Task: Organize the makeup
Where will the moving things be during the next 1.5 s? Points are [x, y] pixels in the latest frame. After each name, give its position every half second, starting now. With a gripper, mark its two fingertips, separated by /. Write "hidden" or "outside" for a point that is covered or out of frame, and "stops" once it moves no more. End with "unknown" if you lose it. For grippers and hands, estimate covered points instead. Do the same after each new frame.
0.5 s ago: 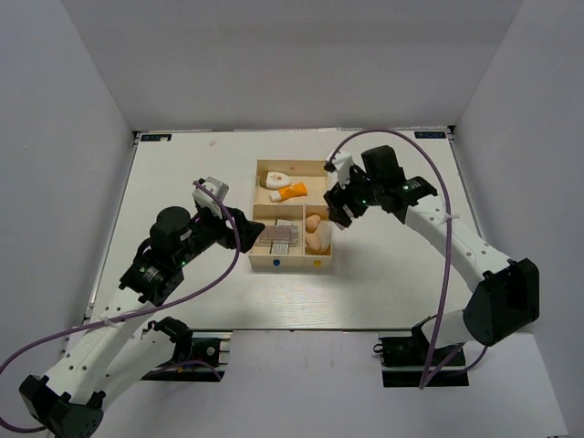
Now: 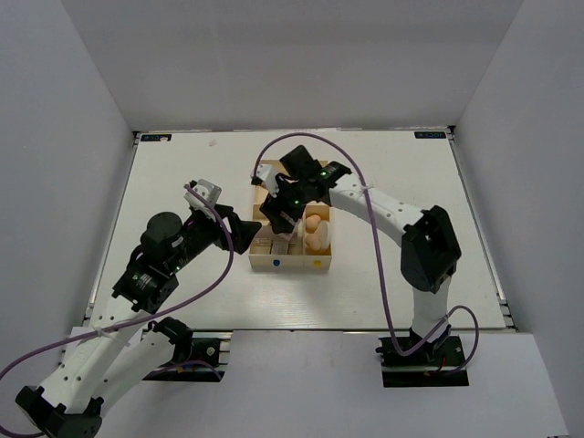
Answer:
robot's right gripper: [275, 230]/[284, 210] [278, 238]/[289, 216] [329, 215]/[348, 193] [358, 236]/[384, 215]

